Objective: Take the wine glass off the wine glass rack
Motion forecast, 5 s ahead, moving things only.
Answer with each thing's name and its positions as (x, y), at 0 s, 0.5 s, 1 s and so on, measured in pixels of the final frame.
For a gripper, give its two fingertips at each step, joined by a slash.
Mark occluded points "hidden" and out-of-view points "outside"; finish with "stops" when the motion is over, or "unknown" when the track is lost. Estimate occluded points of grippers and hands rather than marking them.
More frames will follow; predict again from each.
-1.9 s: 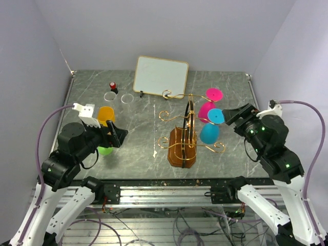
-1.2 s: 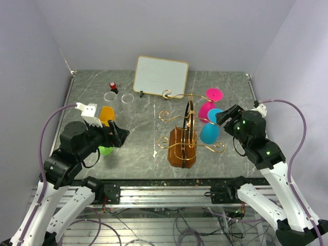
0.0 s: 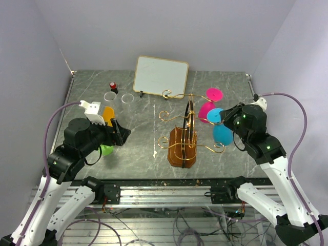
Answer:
blue plastic wine glass: (221, 129) (221, 129) (220, 132) (217, 134) (208, 127) (214, 121) (236, 111) (236, 101) (211, 95) (196, 98) (192, 102)
robot's left gripper: (114, 128)/(130, 130) (114, 128)/(130, 130) (115, 128)/(130, 130) (115, 128)/(130, 130) (115, 128)/(130, 130) (115, 128)/(130, 130) (115, 128)/(130, 130) (115, 128)/(130, 130) (117, 112)/(132, 115) (145, 98)/(146, 107) (150, 96)/(142, 105)
robot's right gripper: (222, 112)/(223, 113) (219, 111)/(220, 111) (226, 113)/(226, 114) (224, 117)/(224, 118) (214, 109)/(214, 110) (226, 103)/(226, 104) (250, 103)/(251, 104) (243, 95)/(243, 95) (230, 101)/(230, 101) (218, 99)/(217, 98) (231, 105)/(230, 105)

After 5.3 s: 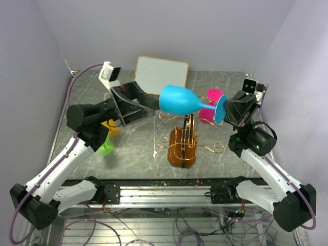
blue plastic wine glass: (189, 103) (189, 110) (185, 110) (162, 107) (134, 106) (117, 113) (122, 120) (124, 128) (125, 128) (125, 126) (124, 124)
robot's left gripper: (164, 105)/(155, 112) (172, 113)/(169, 115) (169, 114)/(169, 114) (151, 111)/(151, 111) (124, 106)/(124, 106) (119, 116)/(119, 116) (131, 127)/(131, 127) (134, 128)/(134, 128) (133, 125)/(133, 125) (133, 123)/(133, 123) (127, 117)/(137, 118)
robot's right gripper: (224, 101)/(223, 101) (224, 106)/(223, 106) (222, 104)/(215, 102) (221, 92)/(209, 96) (247, 89)/(243, 106) (255, 103)/(261, 123) (257, 104)/(267, 122) (255, 104)/(267, 119) (258, 105)/(269, 121) stops

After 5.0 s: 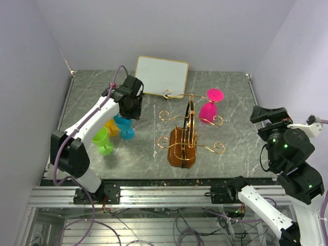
pink plastic wine glass: (210, 107) (210, 107) (210, 107) (210, 107) (210, 107) (210, 107) (209, 107) (209, 107) (212, 108) (219, 107) (222, 107)
robot's left gripper: (127, 118)/(137, 119) (114, 114)/(128, 115) (107, 125)/(121, 126) (106, 125)/(120, 126) (104, 124)/(118, 125) (103, 123)/(117, 123) stops
robot's right gripper: (256, 106)/(268, 121) (251, 108)/(263, 123) (241, 106)/(254, 121) (226, 107)/(240, 120) (217, 95)/(232, 107) (218, 91)/(231, 101) (220, 92)/(227, 98) (217, 96)/(221, 99) (220, 96)/(222, 97) (220, 93)/(220, 93) (221, 93)/(221, 93)

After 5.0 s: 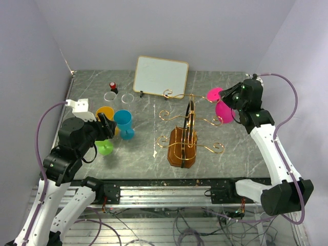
pink plastic wine glass: (222, 107) (222, 107) (218, 108) (210, 103) (206, 98) (206, 94) (206, 91) (204, 95) (201, 93) (197, 88) (171, 101)
robot's left gripper: (102, 122)/(115, 122) (102, 122)/(115, 122) (102, 122)/(115, 121) (102, 122)/(115, 121) (102, 122)/(114, 122) (102, 122)/(114, 121) (106, 121)/(117, 121) (116, 108)/(128, 109) (142, 94)/(144, 99) (144, 96)/(140, 103) (153, 103)/(147, 109)
robot's right gripper: (221, 93)/(221, 93) (221, 93)/(222, 93) (220, 94)/(220, 94) (213, 88)/(213, 89) (209, 77)/(209, 77) (209, 70)/(209, 70) (217, 85)/(217, 85) (217, 94)/(217, 94) (219, 91)/(218, 91) (227, 84)/(226, 84) (199, 95)/(199, 95)

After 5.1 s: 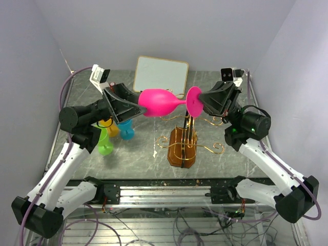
pink plastic wine glass: (168, 103) (164, 103) (161, 104) (136, 98) (122, 112) (121, 138) (118, 143) stops
robot's left gripper: (153, 103)/(146, 109) (148, 109)/(142, 111) (143, 110)/(143, 110) (121, 101)/(121, 101) (123, 114)/(123, 114) (125, 138)/(125, 138) (126, 141)/(126, 141) (126, 142)/(126, 142) (126, 141)/(126, 141) (119, 138)/(129, 140) (103, 87)/(123, 88)
robot's right gripper: (198, 95)/(198, 95) (197, 94)/(196, 94) (201, 95)/(195, 94) (215, 89)/(212, 95) (235, 92)/(246, 108) (245, 104)/(260, 120) (241, 106)/(256, 121) (239, 107)/(255, 121) (239, 108)/(255, 122) (239, 108)/(255, 122) (236, 87)/(257, 95)

